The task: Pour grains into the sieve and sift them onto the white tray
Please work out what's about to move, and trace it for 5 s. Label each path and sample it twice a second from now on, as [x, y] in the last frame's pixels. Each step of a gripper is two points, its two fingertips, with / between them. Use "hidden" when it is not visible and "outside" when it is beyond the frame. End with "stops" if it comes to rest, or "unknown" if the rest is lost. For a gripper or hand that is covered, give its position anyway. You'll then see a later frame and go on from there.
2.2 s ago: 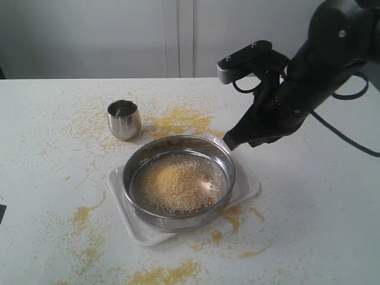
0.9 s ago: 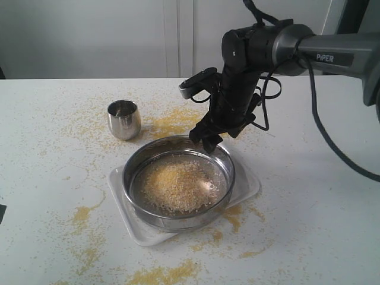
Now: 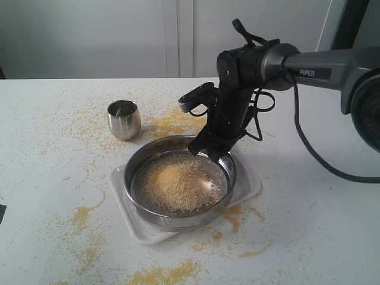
round metal sieve: [180, 182] [179, 178] [175, 169] [177, 162] [186, 154] [195, 147] [194, 157] [191, 151] [192, 150] [193, 151] [188, 138]
robot's right gripper: [212, 158]/[226, 149] [217, 157]/[220, 155] [216, 143]/[218, 142] [224, 138]/[226, 137] [225, 136]/[227, 135] [233, 132]/[234, 132] [231, 135]/[233, 135] [227, 134]/[229, 134] stops

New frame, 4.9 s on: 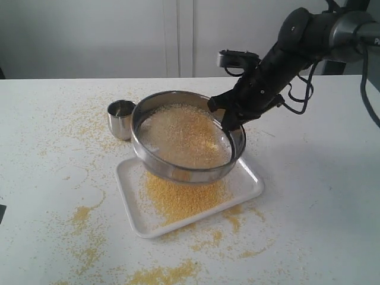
round metal sieve: [188, 138] [187, 138] [185, 139] [184, 140] [185, 143] [186, 153] [188, 159] [185, 169] [189, 167] [188, 162] [180, 151]
robot's right gripper: [224, 130]/[226, 130] [229, 125]/[231, 125] [229, 133]/[231, 133] [217, 132]/[219, 131] [219, 129]/[221, 128] [224, 132]/[226, 131] [225, 130]/[227, 129] [223, 139]/[225, 138] [220, 129]/[222, 128] [225, 135]/[227, 134] [220, 130]/[221, 130]

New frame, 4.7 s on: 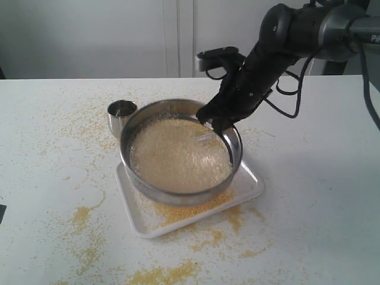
round metal sieve: [181, 153] [179, 150] [182, 152] [184, 159] [183, 146] [183, 151] [183, 151] [181, 135] [194, 135] [200, 160] [197, 165]
robot's right gripper: [217, 130]/[219, 129] [223, 132]/[225, 132] [221, 140]/[222, 139] [218, 134]/[220, 133] [221, 127]/[223, 126] [223, 135]/[224, 134] [221, 131]/[223, 130] [218, 96]/[220, 95] [226, 104]/[227, 103] [228, 142]/[230, 141] [233, 137]/[234, 137]

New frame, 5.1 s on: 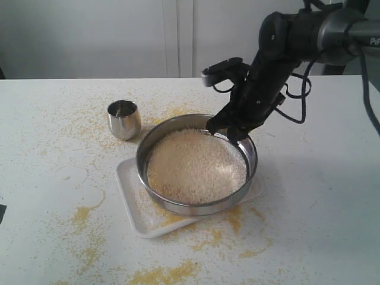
round metal sieve: [197, 164] [193, 166] [190, 151] [184, 165] [185, 155] [183, 154] [180, 166] [176, 172] [171, 178] [170, 162] [176, 164]
robot's right gripper: [233, 138]/[235, 138] [234, 143]/[236, 142] [222, 135]/[224, 134] [225, 136]/[227, 136] [221, 140]/[223, 139] [223, 141]/[224, 141] [224, 147]/[226, 147] [218, 151]/[220, 151] [220, 153]/[221, 152] [210, 140]/[212, 140] [216, 139]/[218, 138]

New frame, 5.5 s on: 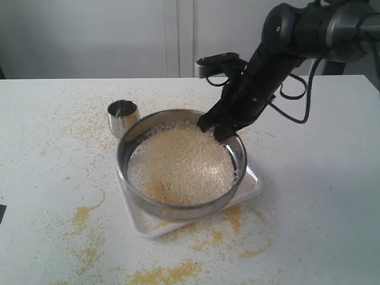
round metal sieve: [182, 166] [189, 144] [239, 87] [262, 99] [264, 107] [266, 115] [263, 120] [261, 125] [259, 129] stops
white rectangular tray: [188, 183] [188, 183] [188, 183] [188, 183] [188, 183] [187, 184] [183, 186] [179, 187] [175, 189] stops
robot's right gripper: [217, 139]/[219, 139] [229, 118]/[231, 118] [280, 77]/[282, 76] [303, 94]/[305, 93] [302, 110]/[304, 110] [304, 115]/[306, 115] [300, 122]/[301, 123] [290, 126]/[307, 126] [299, 94]/[315, 94] [322, 82]/[322, 82] [344, 67]/[345, 67]

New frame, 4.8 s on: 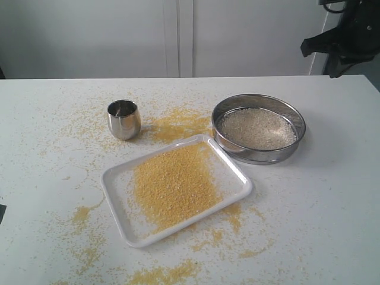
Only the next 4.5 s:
robot's right gripper: [335, 72]/[335, 72] [359, 71]/[359, 71] outside outside outside outside stops

